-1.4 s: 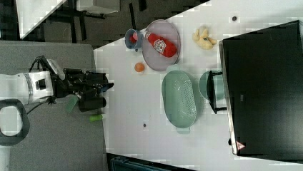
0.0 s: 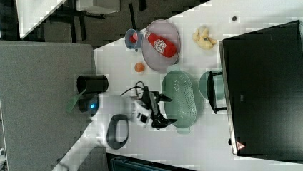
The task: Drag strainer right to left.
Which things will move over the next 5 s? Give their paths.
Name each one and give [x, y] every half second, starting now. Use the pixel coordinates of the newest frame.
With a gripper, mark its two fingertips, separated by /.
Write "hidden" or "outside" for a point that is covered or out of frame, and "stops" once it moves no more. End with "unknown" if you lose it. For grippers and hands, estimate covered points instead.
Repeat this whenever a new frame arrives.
green oval strainer: [179, 99] [179, 99] [178, 100] [175, 101] [169, 104] [156, 108] [146, 108] [136, 108] [129, 107] [126, 107] [123, 107]
black robot gripper: [172, 100]/[178, 120] [176, 92]/[180, 111] [178, 93]/[181, 112] [175, 96]/[177, 114] [169, 97]/[170, 115] [154, 101]/[154, 117] [144, 101]/[145, 118] [135, 101]/[136, 118] [128, 100]/[130, 116] [126, 102]/[128, 118] [125, 104]/[126, 120]

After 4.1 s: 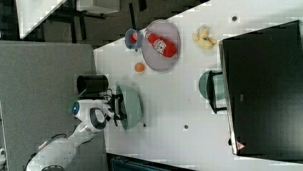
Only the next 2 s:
green oval strainer: [128, 107] [125, 107] [122, 107] stops
black robot gripper: [127, 100]/[129, 116] [126, 102]/[128, 118] [125, 104]/[126, 120] [121, 97]/[128, 116] [117, 87]/[131, 111]

